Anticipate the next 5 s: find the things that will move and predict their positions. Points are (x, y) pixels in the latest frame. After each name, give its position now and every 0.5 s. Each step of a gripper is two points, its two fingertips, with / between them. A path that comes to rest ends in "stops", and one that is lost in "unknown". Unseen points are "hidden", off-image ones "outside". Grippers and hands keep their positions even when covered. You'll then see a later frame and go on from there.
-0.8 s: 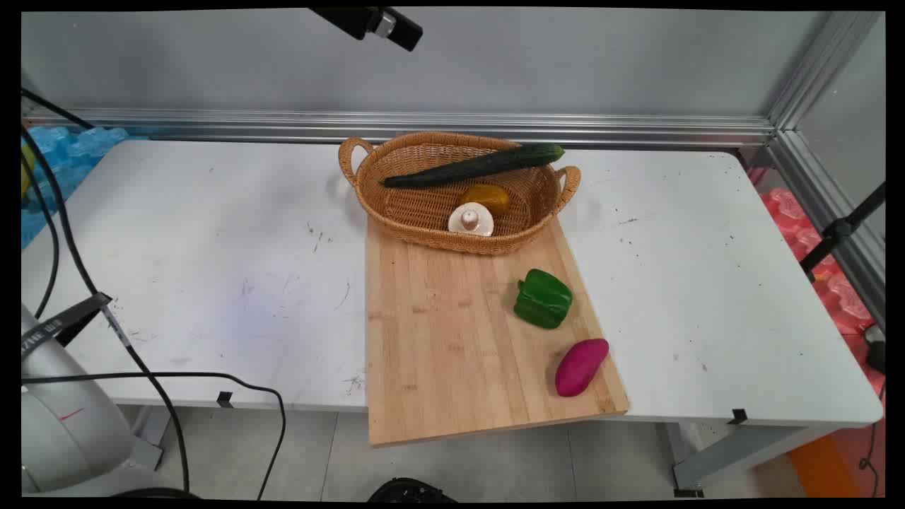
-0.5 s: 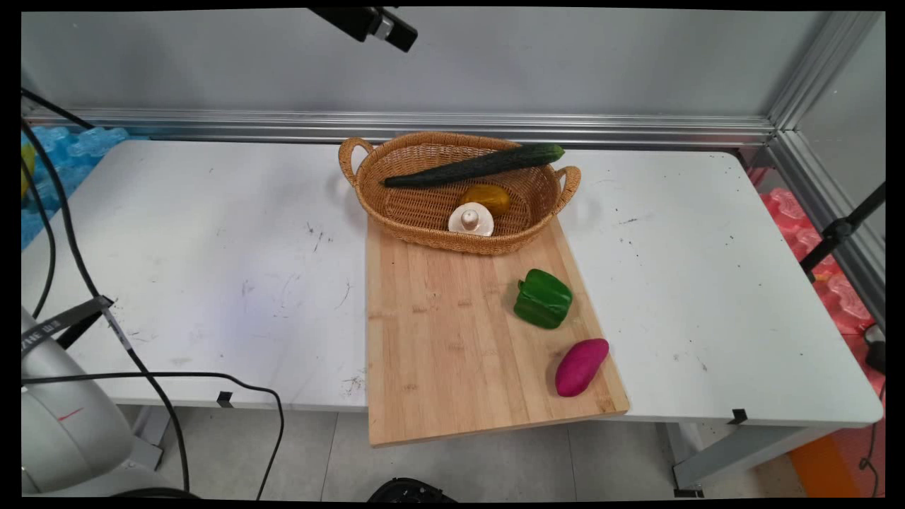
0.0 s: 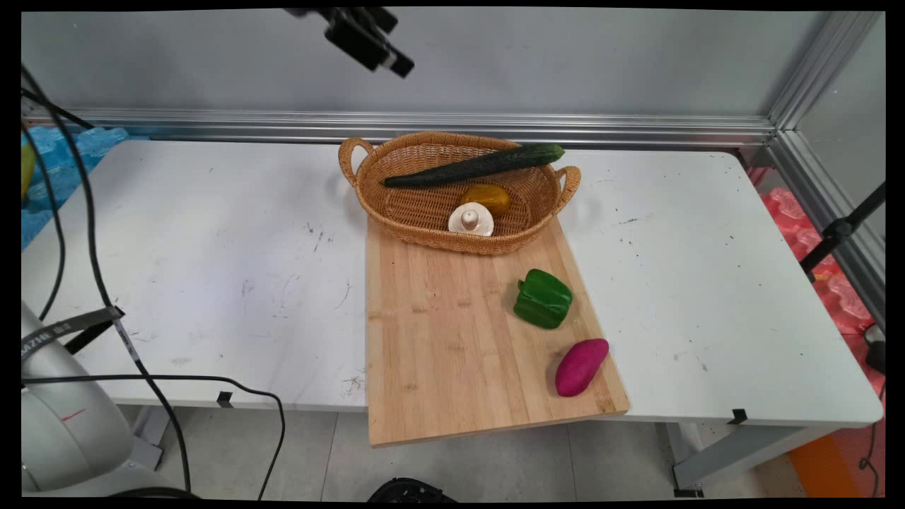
green cucumber: (481, 164) (481, 164) (481, 164) (481, 164) (481, 164) (483, 150) (485, 135) (488, 120) (497, 113) (481, 159) (463, 214)
black robot gripper: (406, 69)/(390, 28) (421, 106)/(410, 67) (436, 143)/(429, 106) (450, 179)/(447, 144) (458, 194)/(454, 162) (460, 180)/(457, 153) (461, 161)/(458, 140) (463, 143)/(460, 128) (465, 140)/(462, 125) (439, 181)/(442, 165) (418, 227)/(425, 210)

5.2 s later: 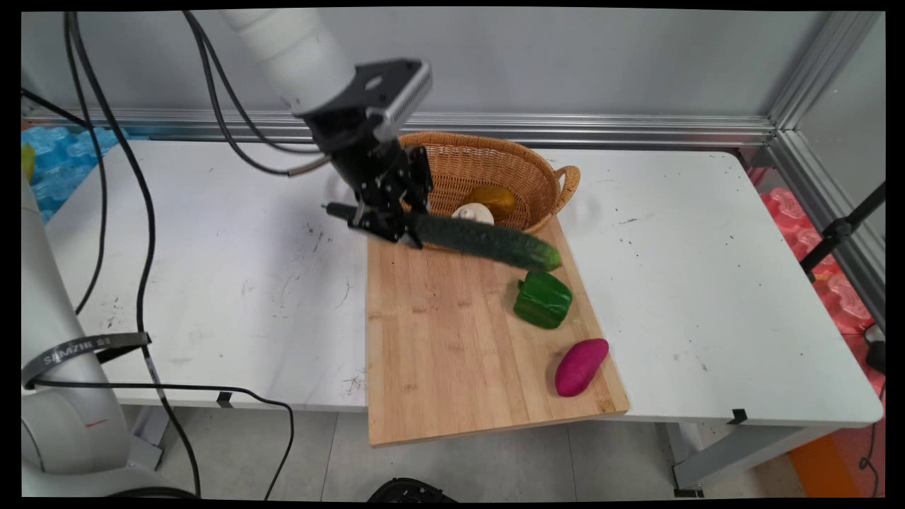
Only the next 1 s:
green cucumber: (455, 235) (455, 272) (453, 294)
black robot gripper: (413, 245)/(420, 228) (416, 278)/(424, 261) (418, 296)/(426, 280)

